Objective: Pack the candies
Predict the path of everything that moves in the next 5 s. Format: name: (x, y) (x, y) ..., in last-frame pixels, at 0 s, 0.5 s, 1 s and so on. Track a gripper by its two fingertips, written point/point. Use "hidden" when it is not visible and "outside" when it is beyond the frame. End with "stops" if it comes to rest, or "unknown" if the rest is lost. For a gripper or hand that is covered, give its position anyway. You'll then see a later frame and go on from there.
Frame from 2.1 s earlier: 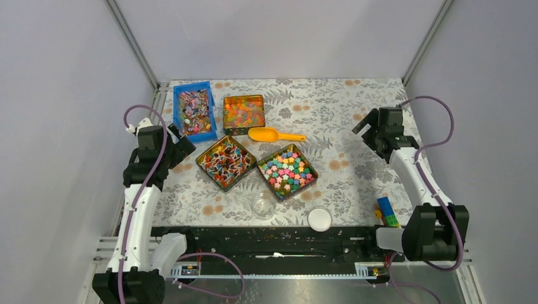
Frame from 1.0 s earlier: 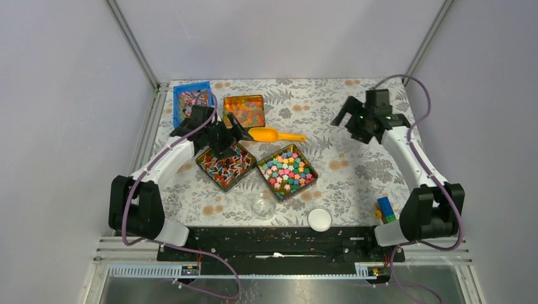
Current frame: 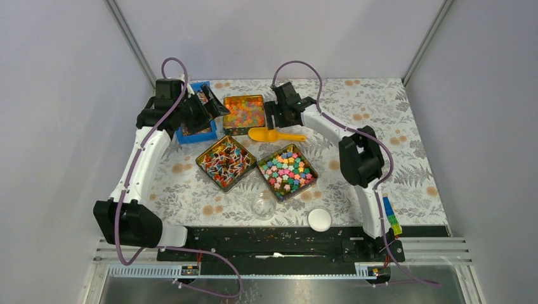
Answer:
orange plastic scoop: (273, 135) (272, 135) (272, 136) (279, 143) (281, 144) (283, 143) (286, 141) (290, 129) (291, 125) (291, 128) (292, 130)
robot's left gripper: (210, 124)/(228, 111) (204, 127)/(222, 113) (203, 126)/(221, 112) (223, 137)/(239, 123) (253, 146)/(265, 135) (259, 144)/(267, 137) (264, 141)/(265, 140) (271, 126)/(271, 126) (273, 115)/(273, 115) (274, 120)/(274, 120) (269, 128)/(276, 118)
robot's right gripper: (269, 127)/(285, 124) (270, 129)/(278, 128) (273, 128)/(273, 128) (285, 136)/(285, 136) (303, 120)/(313, 120) (321, 127)/(341, 129) (318, 134)/(338, 135) (312, 135)/(333, 134) (314, 140)/(331, 133) (308, 148)/(318, 141) (309, 149)/(314, 145)

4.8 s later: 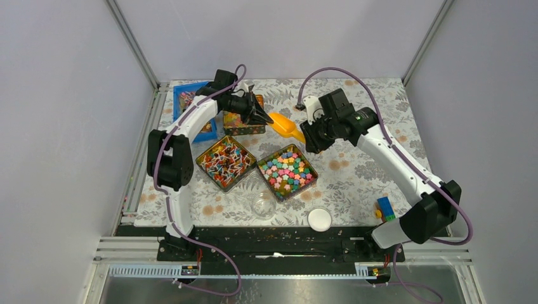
orange plastic scoop: (291, 129) (295, 133) (296, 124) (298, 123) (298, 125) (300, 136) (305, 135) (313, 140) (313, 150) (311, 162) (313, 168)
robot's left gripper: (273, 122)/(273, 122) (266, 131)/(276, 118) (279, 136)/(288, 125) (280, 140)/(289, 130) (282, 124)/(288, 117) (278, 137)/(284, 131) (271, 138)/(281, 132) (265, 154)/(275, 155) (270, 158)/(272, 158) (270, 163)/(271, 163) (268, 171)/(268, 171)
robot's right gripper: (307, 149)/(313, 145) (306, 152)/(312, 149) (305, 145)/(312, 143) (307, 145)/(313, 142) (308, 147)/(314, 144) (309, 148)/(314, 145) (310, 147)/(316, 144) (320, 152)/(327, 150) (321, 160)/(327, 158) (320, 169)/(326, 168) (321, 174)/(327, 172)

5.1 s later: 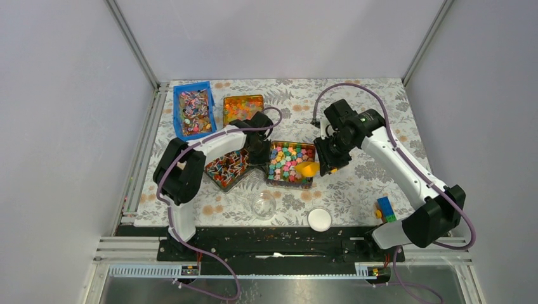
orange plastic scoop: (314, 170) (314, 175) (311, 178) (306, 175) (301, 170) (299, 169) (298, 170) (299, 168) (301, 171) (304, 172) (304, 180)
robot's left gripper: (268, 171)/(268, 171) (271, 174)/(272, 175) (272, 175)/(272, 175) (272, 175)/(272, 175) (271, 176)/(272, 176) (271, 175)/(271, 175) (271, 175)/(272, 175) (270, 167)/(281, 167) (267, 160)/(280, 159) (254, 165)/(270, 164) (247, 182)/(261, 182)
robot's right gripper: (321, 174)/(327, 172) (320, 179)/(326, 176) (321, 183)/(327, 181) (314, 184)/(320, 182) (304, 185)/(310, 183) (304, 185)/(309, 183) (306, 187)/(311, 185) (309, 186)/(314, 183) (314, 191)/(319, 188) (319, 197)/(324, 193) (319, 209)/(325, 205)

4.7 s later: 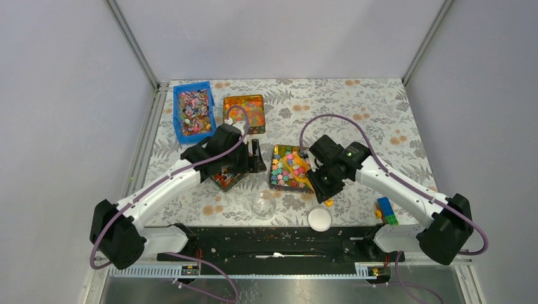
orange plastic scoop: (303, 175) (306, 186) (306, 186) (304, 184) (302, 182) (302, 182) (294, 178) (284, 178) (277, 182) stops
clear round jar: (264, 205) (264, 205) (263, 205) (259, 192) (257, 179) stops
robot's left gripper: (248, 169)/(265, 168) (246, 196)/(257, 196) (251, 203)/(252, 203) (245, 187)/(246, 187) (247, 174)/(247, 174) (239, 169)/(254, 170) (218, 161)/(239, 157) (206, 159)/(226, 149) (211, 161)/(230, 152) stops
robot's right gripper: (319, 201)/(324, 198) (321, 212)/(326, 208) (321, 212)/(326, 208) (317, 209)/(323, 205) (317, 208)/(323, 205) (317, 208)/(323, 205) (310, 201)/(315, 197) (301, 199)/(306, 195) (296, 204)/(301, 200) (291, 202)/(296, 198) (291, 200)/(296, 197)

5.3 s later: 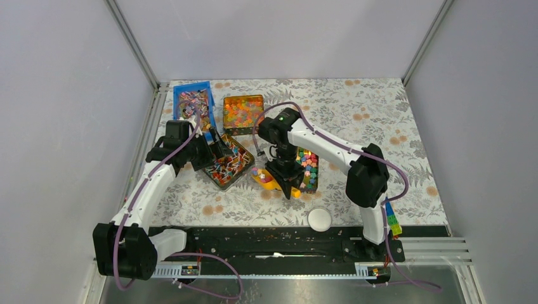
orange plastic scoop: (273, 182) (276, 180) (279, 178) (284, 175) (301, 169) (296, 173) (277, 179) (274, 179) (273, 182) (273, 184) (284, 172)
robot's left gripper: (214, 162)/(233, 153) (215, 162)/(233, 153) (215, 162)/(233, 153) (233, 167)/(250, 159) (265, 150)/(281, 146) (247, 146)/(267, 142) (223, 155)/(245, 150) (223, 157)/(244, 152) (223, 158)/(244, 153) (227, 157)/(247, 153) (253, 154)/(271, 150)
robot's right gripper: (289, 198)/(295, 195) (288, 198)/(294, 195) (289, 199)/(294, 196) (298, 191)/(304, 188) (315, 189)/(321, 187) (310, 193)/(316, 191) (291, 195)/(297, 193) (288, 195)/(294, 193) (285, 199)/(291, 198) (285, 200)/(291, 199) (296, 186)/(302, 183)

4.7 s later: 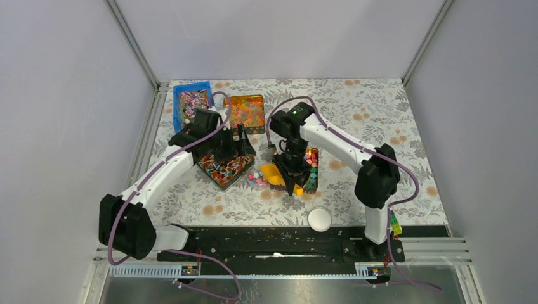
orange plastic scoop: (279, 178) (288, 167) (300, 167) (314, 172) (321, 177) (318, 180) (311, 176) (304, 173) (300, 168) (298, 163) (297, 162)
robot's left gripper: (236, 157)/(255, 153) (262, 156)/(278, 152) (268, 161)/(283, 158) (266, 150)/(282, 150) (279, 142)/(291, 149) (276, 155)/(278, 156) (270, 166)/(270, 166) stops
robot's right gripper: (291, 195)/(297, 193) (299, 179)/(305, 177) (306, 173)/(313, 171) (323, 179)/(330, 177) (330, 188)/(337, 186) (326, 189)/(333, 187) (315, 180)/(322, 178) (308, 180)/(315, 178) (306, 179)/(312, 178) (304, 176)/(310, 174) (302, 174)/(308, 172)

